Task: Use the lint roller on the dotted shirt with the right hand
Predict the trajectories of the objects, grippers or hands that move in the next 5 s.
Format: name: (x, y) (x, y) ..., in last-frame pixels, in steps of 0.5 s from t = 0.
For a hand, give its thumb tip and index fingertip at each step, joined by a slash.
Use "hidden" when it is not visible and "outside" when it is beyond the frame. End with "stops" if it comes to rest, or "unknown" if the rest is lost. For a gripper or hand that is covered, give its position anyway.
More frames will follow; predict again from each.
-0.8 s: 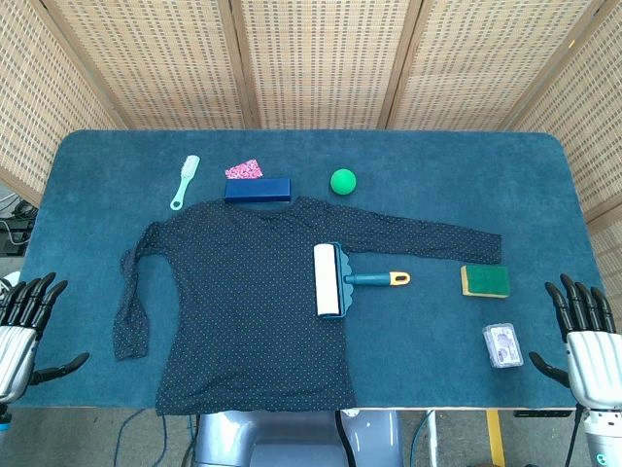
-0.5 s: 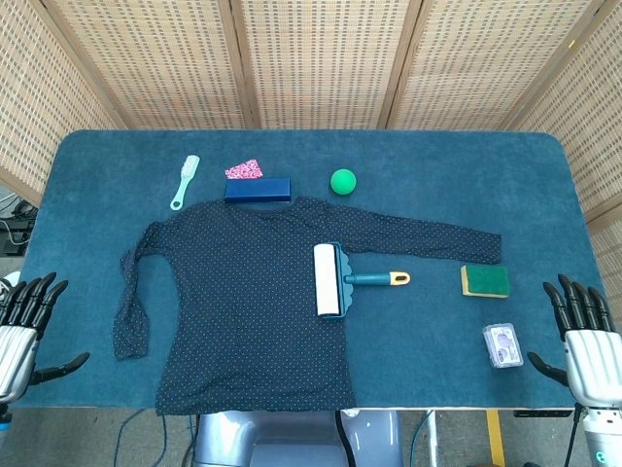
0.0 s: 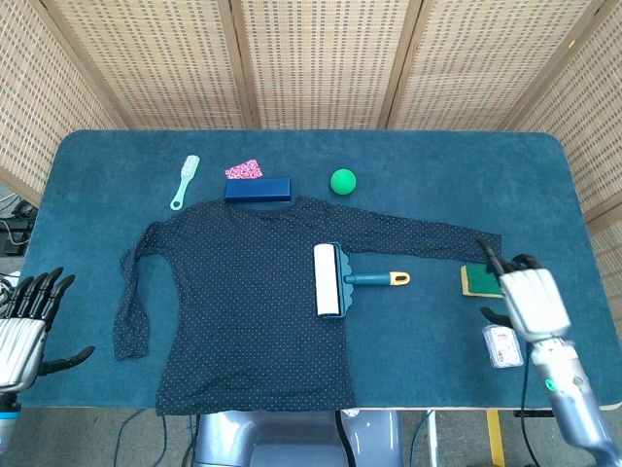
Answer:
teal lint roller with white roll: (347, 279) (347, 279) (347, 279) (347, 279) (346, 279) (345, 274) (351, 256) (355, 244) (329, 260) (299, 287) (288, 298)
left robot hand: (94, 348)/(74, 276) (97, 340)/(79, 270) (96, 337)/(77, 266) (93, 334)/(74, 264) (93, 334)/(73, 264) (92, 333)/(71, 263) stops
right robot hand: (482, 309)/(478, 238) (418, 291)/(402, 235) (377, 291)/(365, 253) (369, 287)/(358, 265) (366, 285)/(355, 267) (364, 277)/(353, 262) (371, 252)/(360, 239) (378, 234)/(366, 221) (351, 249)/(342, 236) (320, 278)/(309, 266) (309, 290)/(296, 277)

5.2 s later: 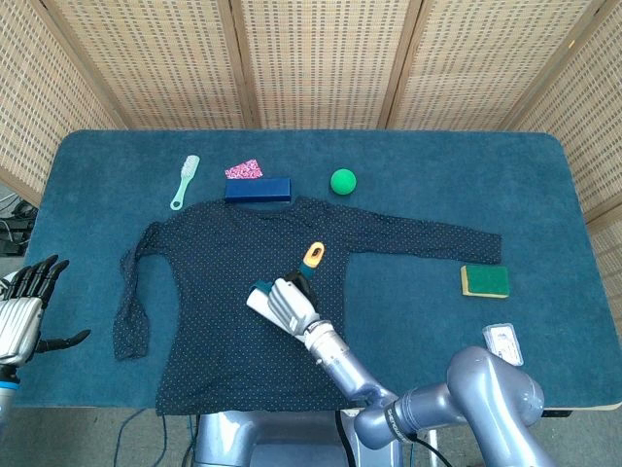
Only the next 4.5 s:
teal lint roller with white roll: (289, 297) (351, 245) (315, 270) (286, 311) (291, 308) (328, 262) (350, 255) (348, 258) stops
left robot hand: (89, 331)/(68, 261) (91, 330)/(71, 261) (91, 330)/(71, 261) (92, 331)/(73, 262) (91, 331)/(72, 262) (92, 331)/(73, 262) (93, 331)/(74, 262) (95, 335)/(77, 265) (99, 343)/(82, 271) (101, 347)/(86, 275)
right robot hand: (310, 290)/(296, 276) (371, 238)/(360, 227) (336, 264)/(323, 253) (308, 305)/(291, 294) (314, 304)/(295, 293) (351, 260)/(335, 249) (372, 249)/(358, 237) (389, 255)/(369, 230) (428, 281)/(415, 233) (480, 319)/(475, 252)

